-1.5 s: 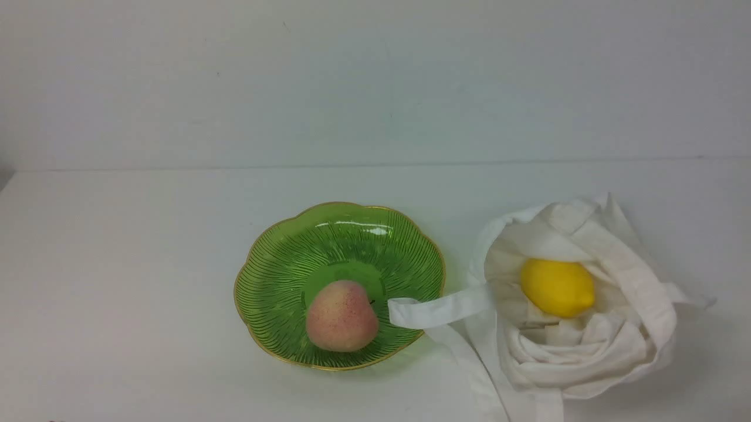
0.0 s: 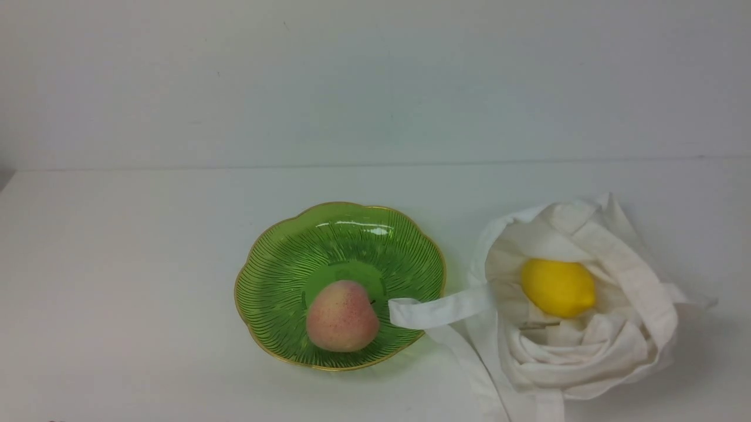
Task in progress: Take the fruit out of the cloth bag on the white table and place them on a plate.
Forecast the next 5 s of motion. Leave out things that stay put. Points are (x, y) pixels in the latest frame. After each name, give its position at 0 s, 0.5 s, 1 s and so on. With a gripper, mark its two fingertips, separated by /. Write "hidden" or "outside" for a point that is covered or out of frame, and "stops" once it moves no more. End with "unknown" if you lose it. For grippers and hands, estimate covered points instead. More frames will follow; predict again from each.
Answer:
yellow lemon: (557, 287) (557, 287) (557, 287) (561, 287) (569, 285) (566, 281) (473, 233) (371, 232) (378, 259) (379, 251) (384, 254)
robot's right gripper: outside outside (624, 303)/(624, 303) (548, 276)/(563, 268) (547, 285)/(584, 259) (547, 285)/(586, 265) (453, 215)/(492, 200) (363, 243)/(397, 226) (361, 263)/(405, 241) (431, 143)/(460, 129) outside

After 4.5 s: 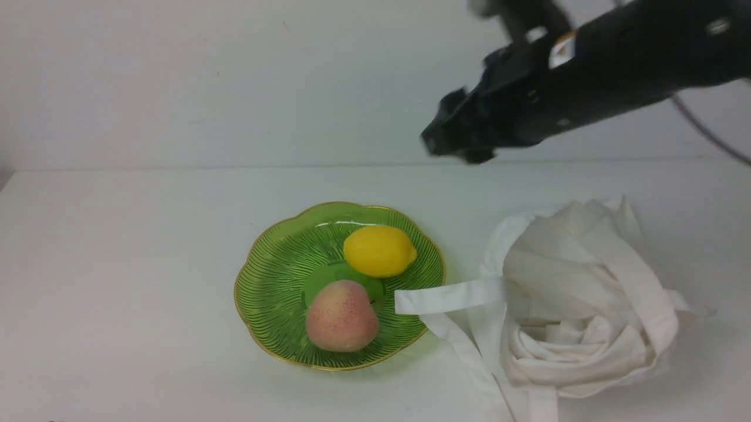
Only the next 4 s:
robot's right gripper: (431, 143)/(460, 129) outside outside outside outside outside stops

